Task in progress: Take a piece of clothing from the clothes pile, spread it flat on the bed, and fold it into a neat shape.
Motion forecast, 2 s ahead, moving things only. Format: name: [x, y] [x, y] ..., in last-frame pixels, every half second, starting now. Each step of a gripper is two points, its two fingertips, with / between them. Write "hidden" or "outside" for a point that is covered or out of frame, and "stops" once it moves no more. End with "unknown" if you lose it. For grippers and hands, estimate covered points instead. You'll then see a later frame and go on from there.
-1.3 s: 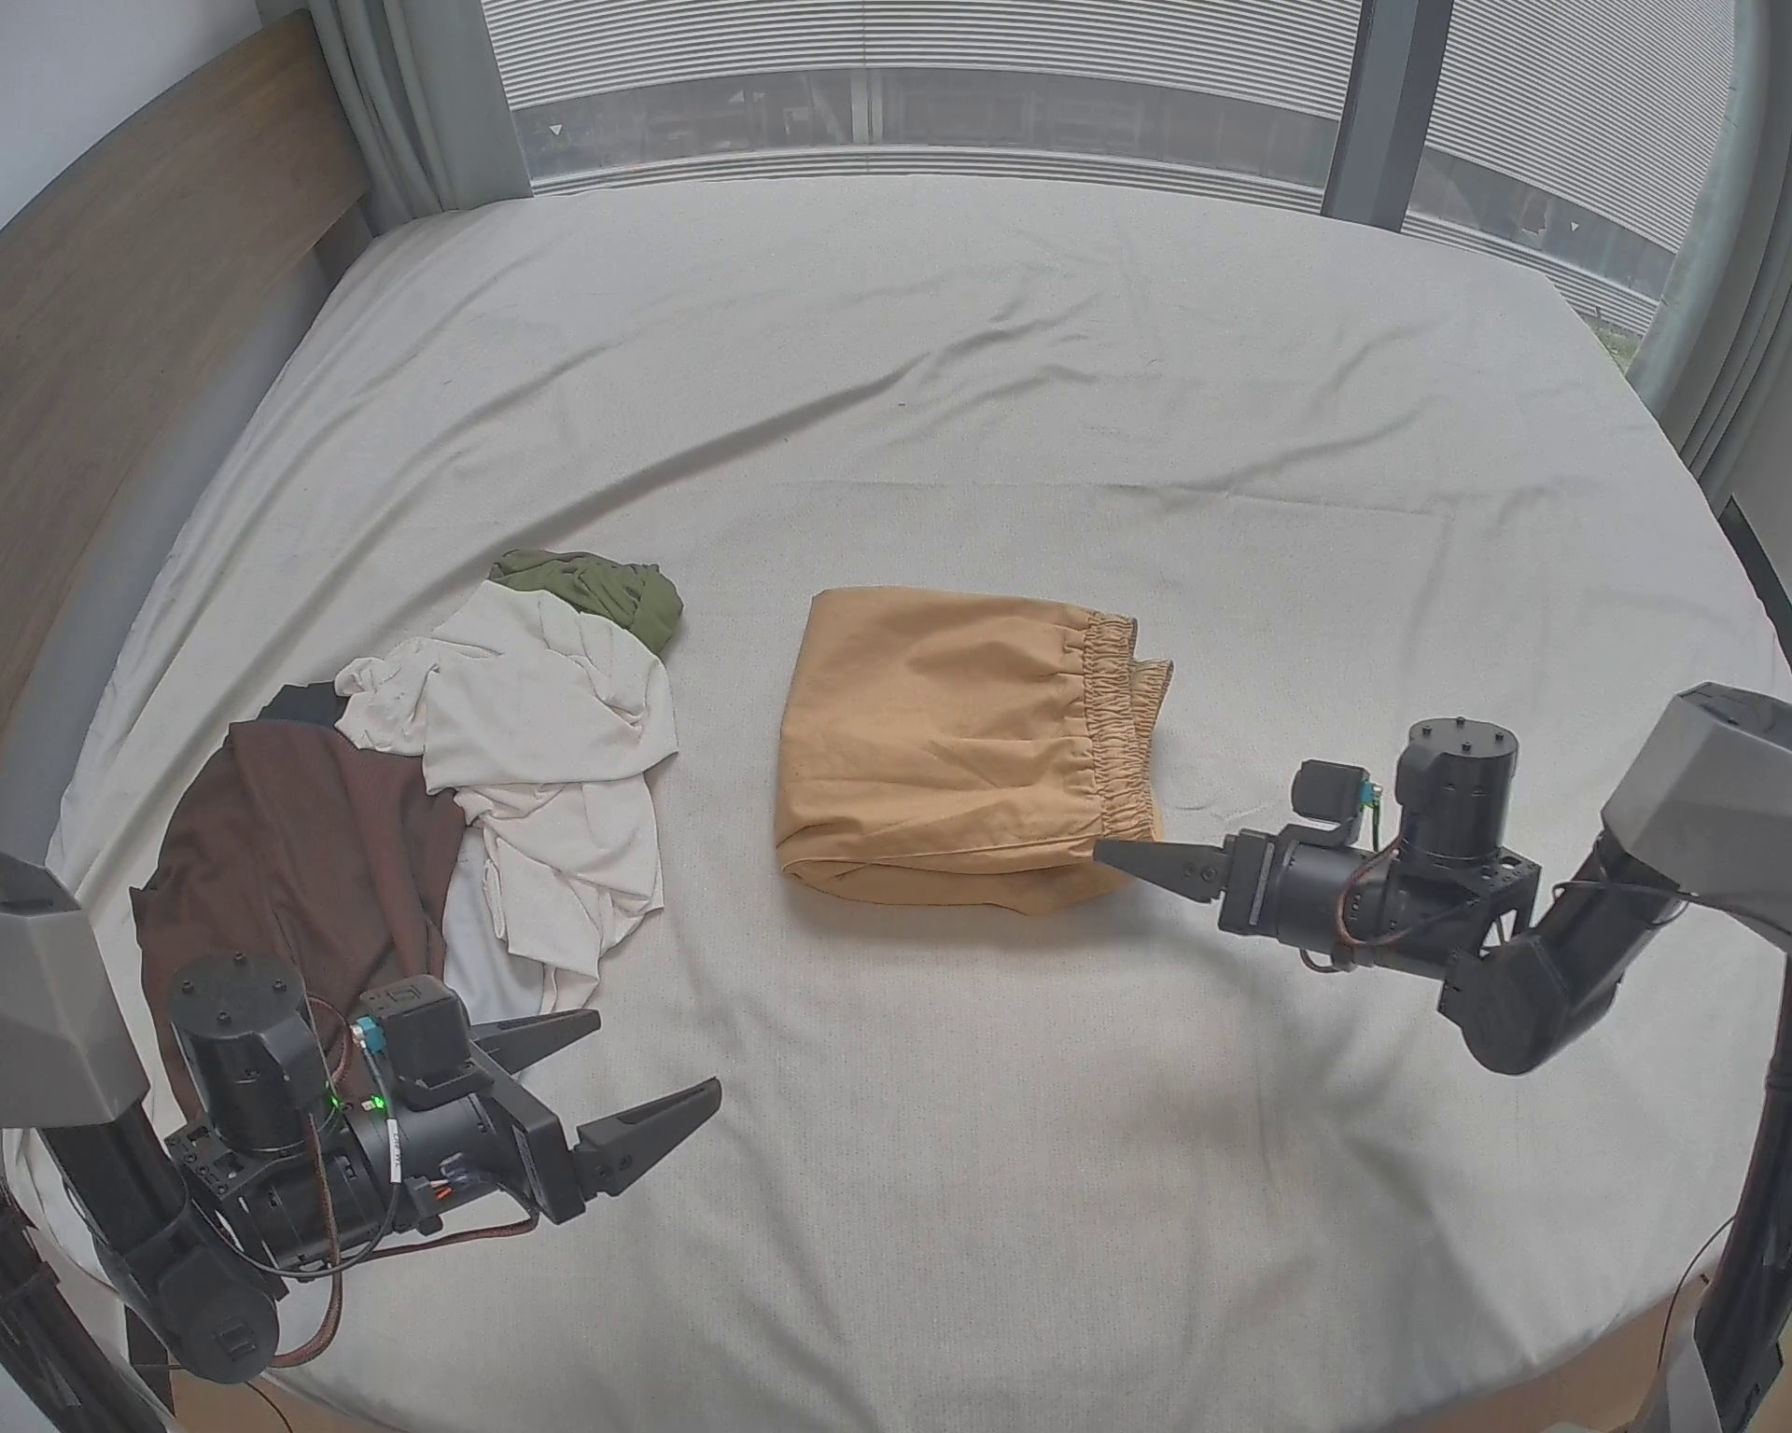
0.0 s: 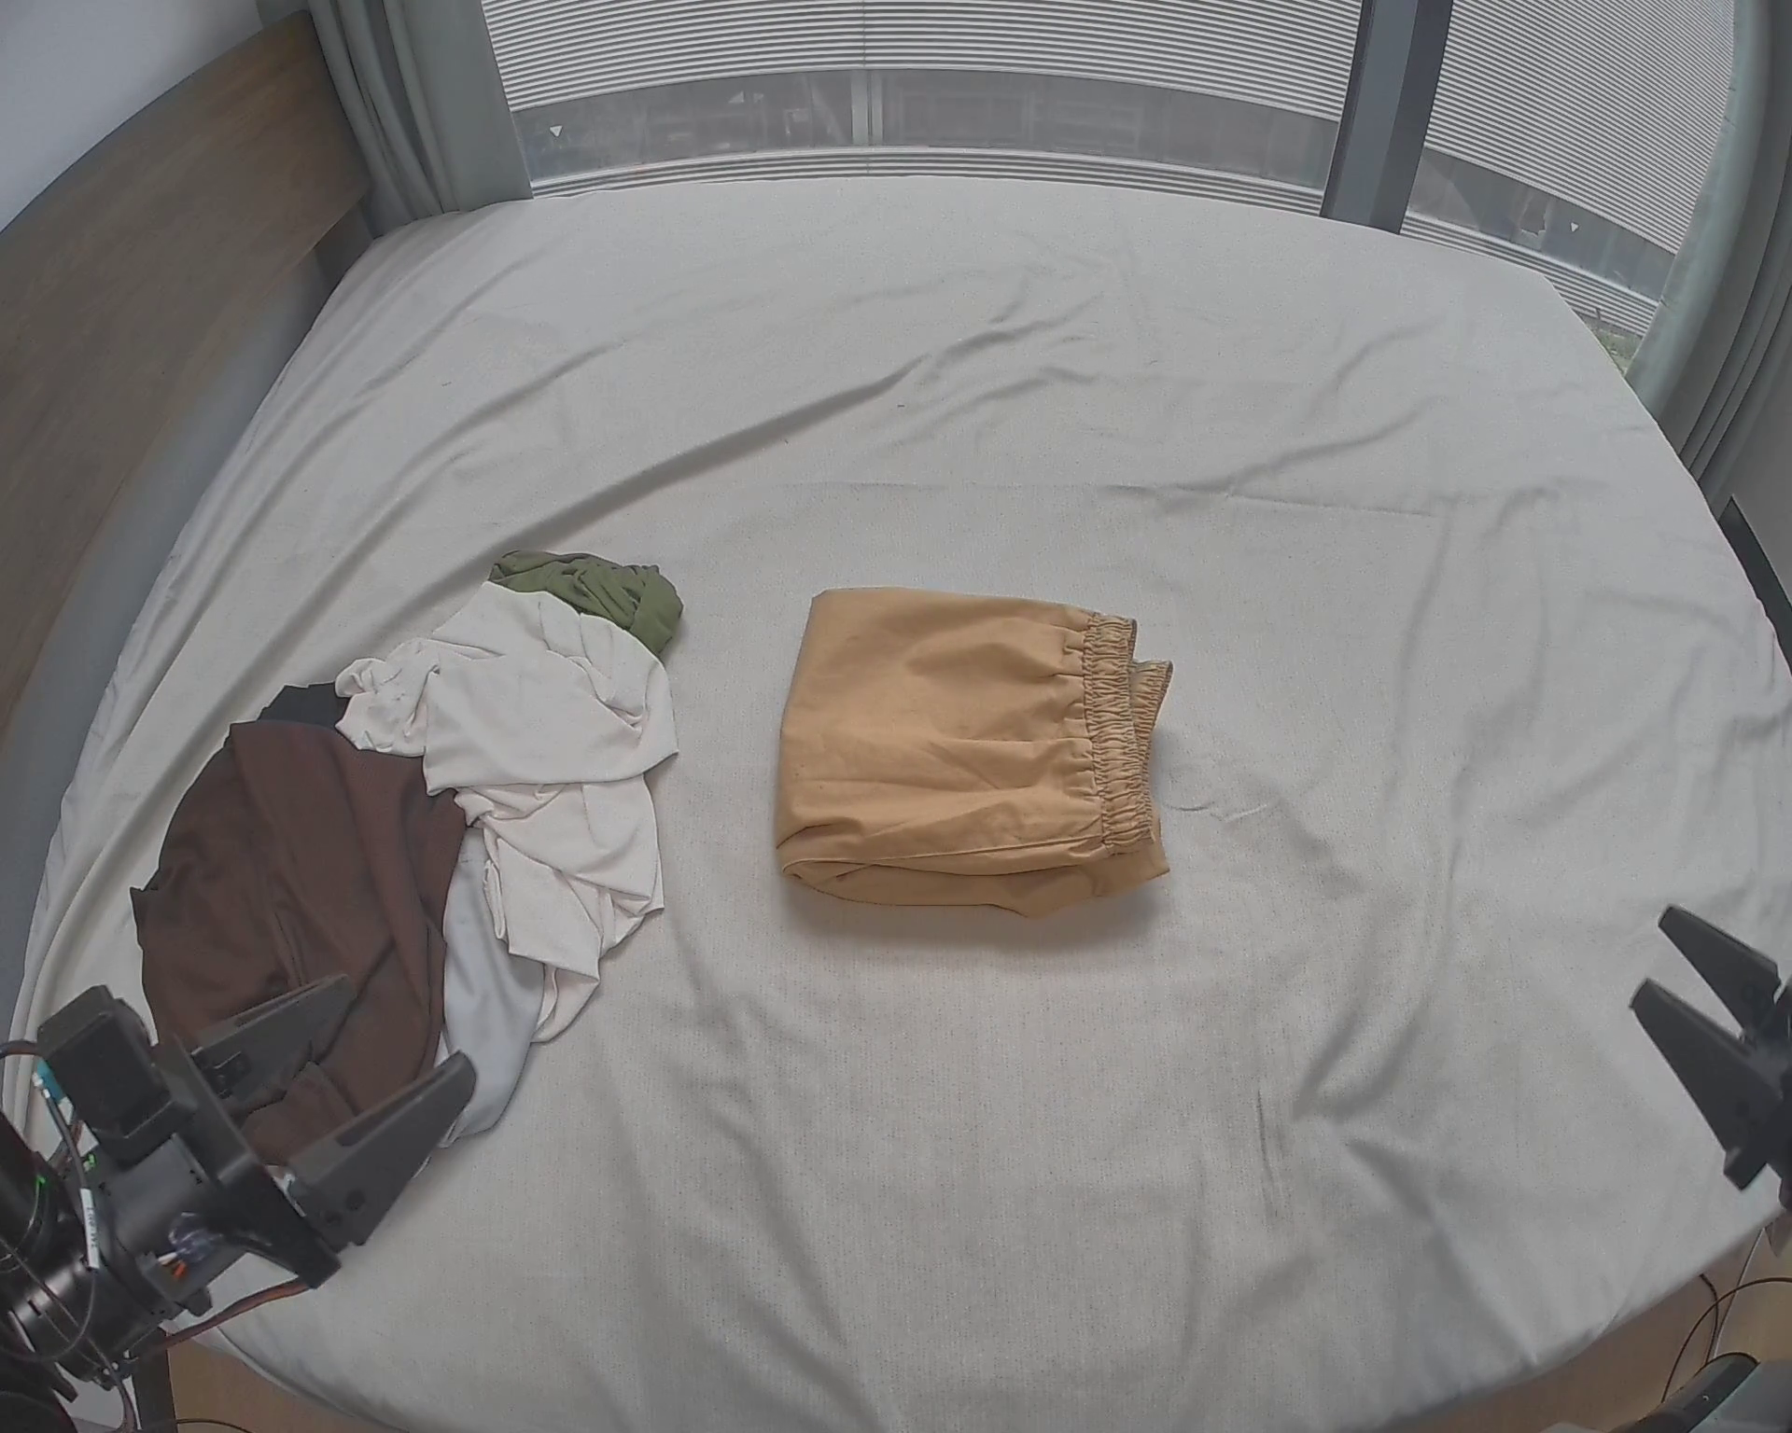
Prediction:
robot's left gripper: [332, 988]/[446, 1071] [156, 1071]/[245, 1166] [105, 1192]/[224, 1276] [78, 1197]/[202, 1268] [79, 1198]/[202, 1267]
robot's right gripper: [1654, 1003]/[1679, 928] [1649, 1243]/[1706, 1157] [1721, 1164]/outside stops

